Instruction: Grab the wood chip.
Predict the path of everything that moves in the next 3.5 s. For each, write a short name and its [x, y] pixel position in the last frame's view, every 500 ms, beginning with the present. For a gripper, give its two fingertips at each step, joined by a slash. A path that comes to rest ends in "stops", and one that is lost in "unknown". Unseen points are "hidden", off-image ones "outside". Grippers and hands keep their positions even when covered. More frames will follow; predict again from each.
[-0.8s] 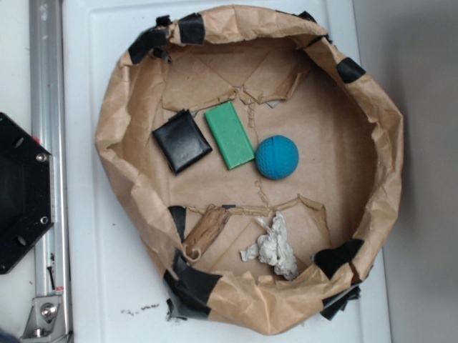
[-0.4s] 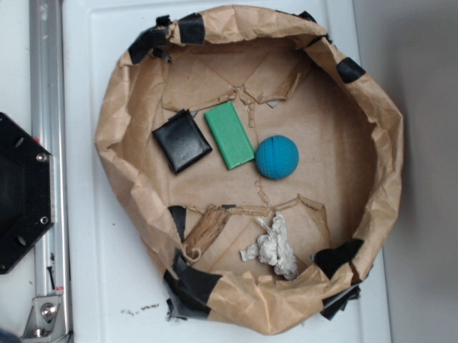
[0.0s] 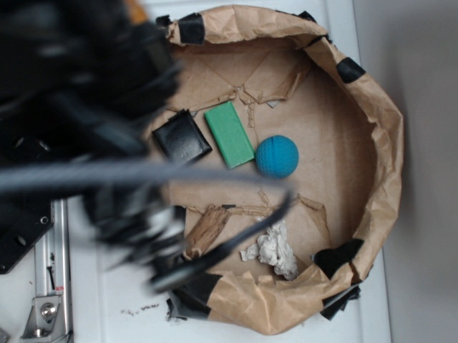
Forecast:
robot's right gripper: [104, 99]/[140, 198] [185, 94]/[250, 162] [186, 95]/[251, 163] [195, 138]/[248, 196] [204, 179]/[251, 228] [190, 212]/[228, 260] [188, 228]/[209, 259] [220, 197]/[239, 233]

